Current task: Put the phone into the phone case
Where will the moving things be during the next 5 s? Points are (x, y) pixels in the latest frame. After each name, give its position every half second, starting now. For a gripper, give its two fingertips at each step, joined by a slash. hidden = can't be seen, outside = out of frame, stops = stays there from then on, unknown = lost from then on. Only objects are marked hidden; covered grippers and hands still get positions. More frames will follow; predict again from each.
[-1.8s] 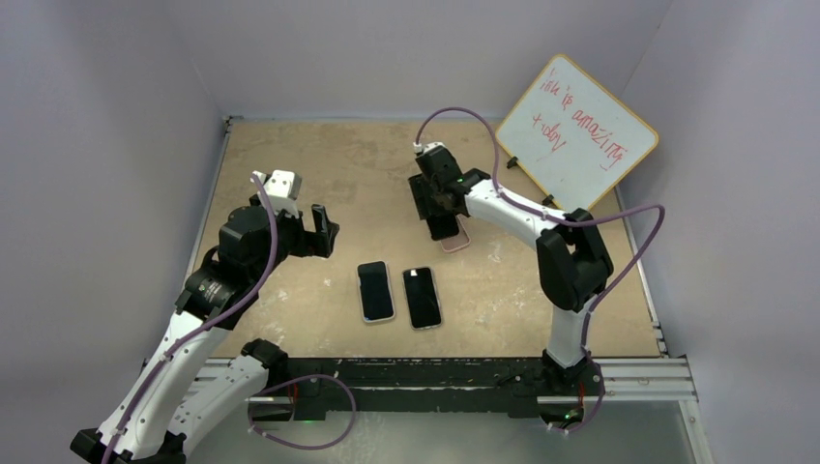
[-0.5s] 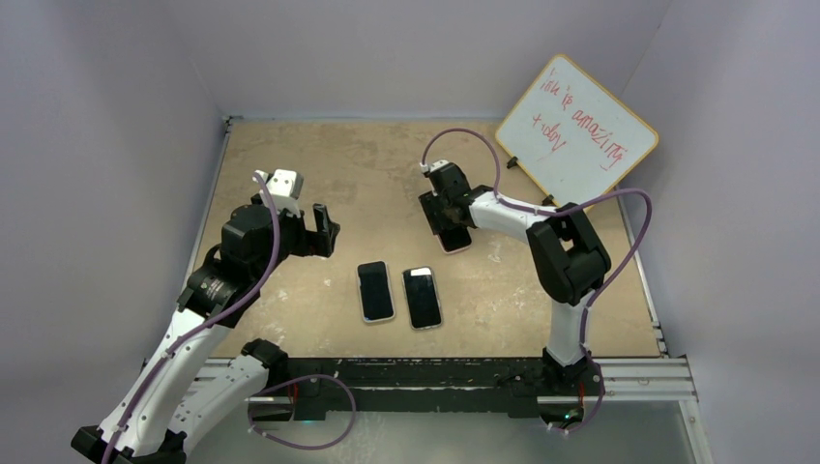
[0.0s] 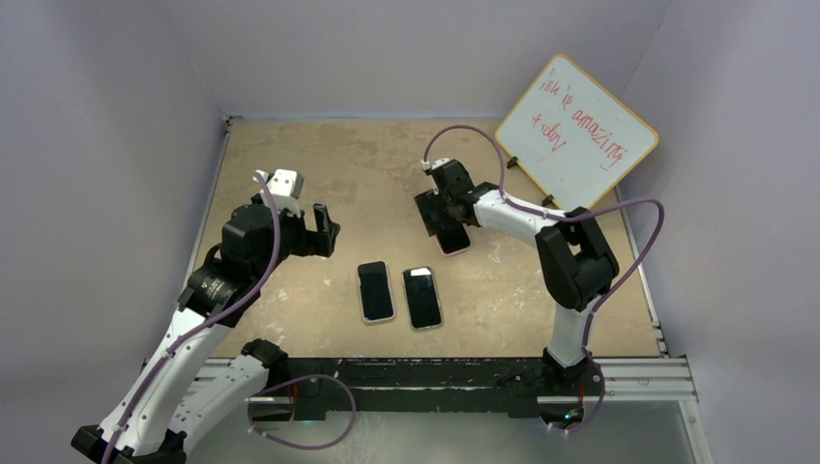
black phone: (448, 228) (448, 228) (446, 229) (442, 233) (437, 236) (437, 236) (437, 236) (427, 237) (421, 235) stops
pink phone case: (448, 228) (448, 228) (446, 229) (442, 233) (437, 236) (437, 236) (437, 236) (427, 237) (421, 235) stops
robot's left gripper: (299, 217)/(338, 225) (299, 217)/(338, 225) (300, 218)/(339, 225) (301, 218)/(339, 225) (322, 228)/(357, 231) (366, 235)/(391, 232) (386, 233)/(401, 229) (401, 241)/(411, 236) (407, 241)/(410, 239) stops
robot's right gripper: (432, 228)/(462, 214) (431, 226)/(461, 212) (429, 232)/(456, 218) (426, 235)/(450, 222) (427, 230)/(459, 220) (443, 222)/(465, 223) (433, 227)/(454, 230) (423, 228)/(440, 236) (419, 217)/(432, 229) (418, 221)/(429, 232) (419, 227)/(425, 232)

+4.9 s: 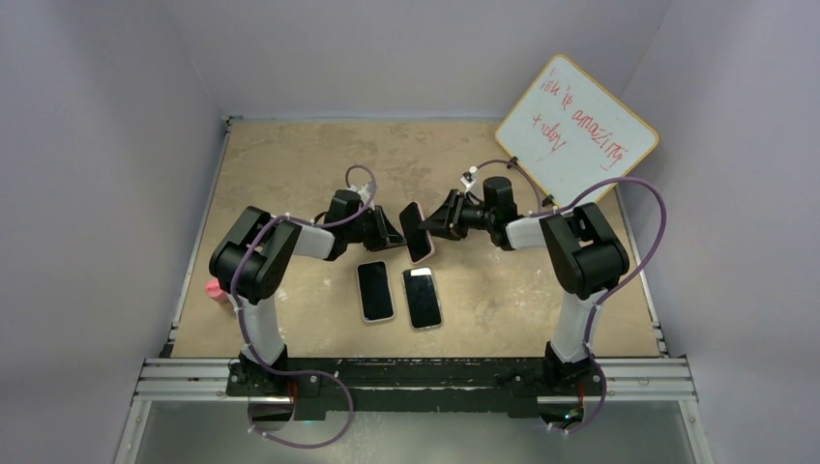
black phone: (416, 232) (416, 232) (417, 233) (418, 233) (418, 225) (405, 225) (396, 224) (390, 229) (387, 248) (386, 259) (387, 261)
pink phone case: (416, 232) (416, 232) (417, 233) (418, 233) (418, 226) (405, 225) (396, 224) (390, 229) (387, 248) (386, 259) (387, 261)
robot's left gripper: (404, 242)/(406, 241) (404, 242)/(406, 241) (404, 242)/(407, 241) (404, 243)/(407, 242) (375, 225)/(393, 216) (379, 233)/(392, 230) (384, 232)/(387, 233) (385, 233)/(385, 233) (384, 250)/(383, 251) (381, 260)/(381, 262) (382, 260)/(383, 261)
robot's right gripper: (419, 226)/(425, 232) (420, 231)/(423, 233) (423, 232)/(425, 233) (419, 240)/(420, 241) (421, 233)/(422, 234) (412, 233)/(412, 233) (402, 233)/(402, 233) (394, 240)/(395, 240) (391, 241)/(396, 236) (392, 232)/(394, 228) (395, 230)/(396, 230)

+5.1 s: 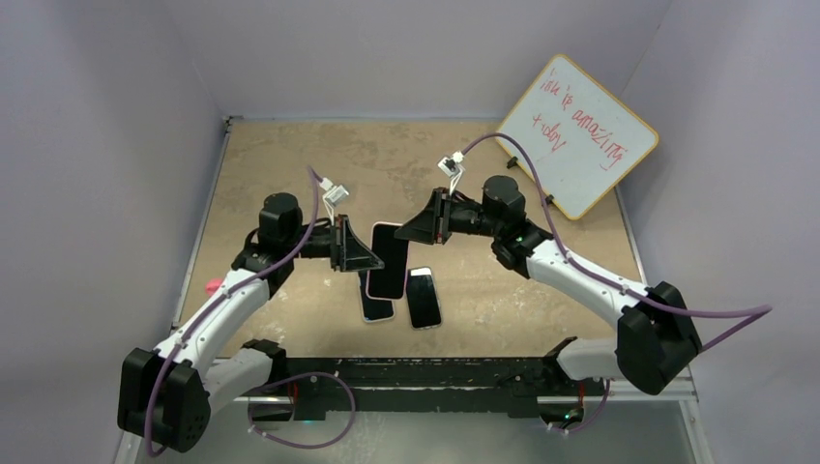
black phone: (388, 261) (386, 240) (384, 224) (383, 227) (384, 232) (386, 235) (387, 235) (388, 232) (393, 238) (426, 243) (458, 255)
pink phone case: (388, 261) (386, 240) (384, 224) (383, 227) (384, 232) (386, 235) (387, 235) (388, 233) (393, 238) (426, 243) (458, 255)
robot's left gripper: (382, 260)/(383, 261) (380, 239)/(381, 240) (380, 227)/(381, 227) (378, 229)/(379, 230) (380, 234)/(382, 234) (381, 238)/(382, 238) (375, 223)/(381, 220) (376, 214)/(377, 214) (357, 214)/(376, 210) (339, 224)/(366, 229) (335, 228)/(362, 235)
robot's right gripper: (395, 232)/(398, 230) (401, 248)/(408, 238) (398, 257)/(401, 254) (398, 256)/(398, 256) (396, 254)/(402, 255) (396, 255)/(396, 255) (395, 253)/(395, 253) (396, 253)/(396, 253) (398, 257)/(398, 257) (438, 256)/(439, 256) (463, 271)/(464, 272)

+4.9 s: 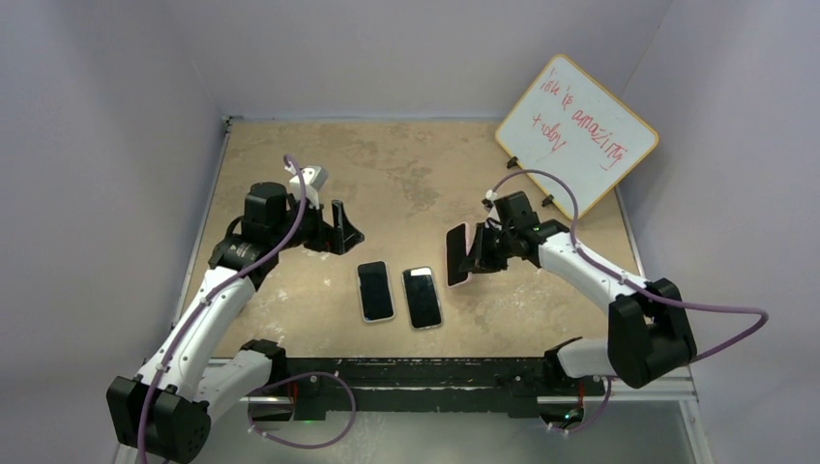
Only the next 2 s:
black phone: (457, 254) (459, 265) (465, 268) stops
pink phone case: (457, 254) (460, 265) (465, 268) stops
robot's left gripper: (335, 228)/(363, 235) (332, 228)/(361, 235) (331, 227)/(360, 234) (327, 226)/(358, 232) (329, 211)/(359, 216)
robot's right gripper: (463, 269)/(464, 269) (464, 278)/(469, 279) (459, 273)/(489, 278) (461, 252)/(493, 257) (467, 221)/(498, 222)

